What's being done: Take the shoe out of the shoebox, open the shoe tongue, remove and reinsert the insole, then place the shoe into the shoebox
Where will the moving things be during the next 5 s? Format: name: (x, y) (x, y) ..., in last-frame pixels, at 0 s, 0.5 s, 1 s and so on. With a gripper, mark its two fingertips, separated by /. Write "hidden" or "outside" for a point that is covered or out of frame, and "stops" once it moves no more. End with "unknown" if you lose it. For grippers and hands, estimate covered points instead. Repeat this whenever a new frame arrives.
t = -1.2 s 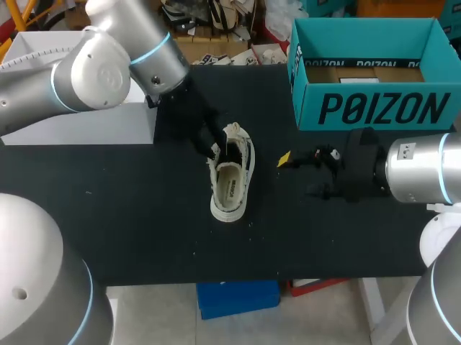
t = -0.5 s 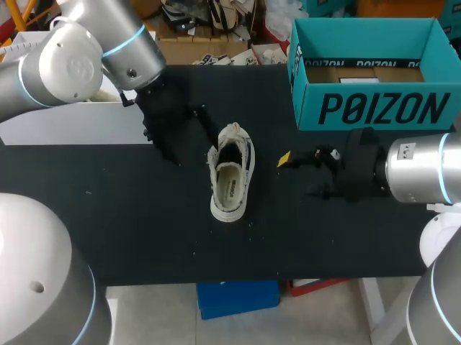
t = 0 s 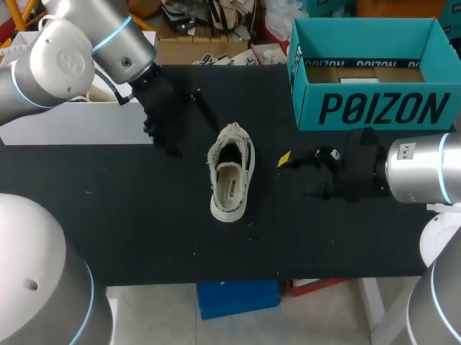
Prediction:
robot's left gripper: (219, 134)/(188, 157) (202, 121)/(181, 152) (200, 123)/(183, 155) (200, 123)/(183, 155) (200, 123)/(183, 155) (203, 134)/(182, 164) (216, 134)/(190, 158) (216, 152)/(185, 161) (223, 161)/(200, 165) (225, 167)/(210, 170) (224, 169)/(220, 170)

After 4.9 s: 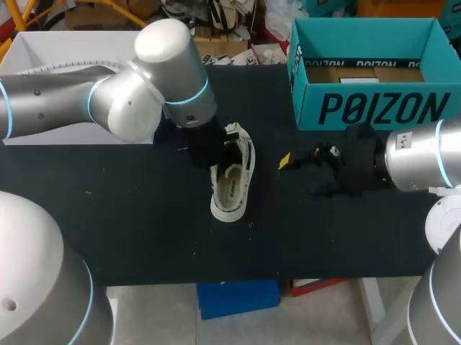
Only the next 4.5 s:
cream canvas sneaker: (231, 172) (234, 152) (219, 118) (186, 75) (124, 57) (90, 53) (80, 52) (82, 63) (86, 75) (88, 80)
robot's left gripper: (226, 168)/(218, 169) (225, 156)/(223, 156) (214, 115)/(212, 116) (168, 74)/(167, 75) (112, 63)/(111, 64) (83, 63)/(83, 64) (76, 61)/(76, 62) (80, 72)/(80, 73) (84, 82)/(84, 83) (86, 71)/(84, 82)

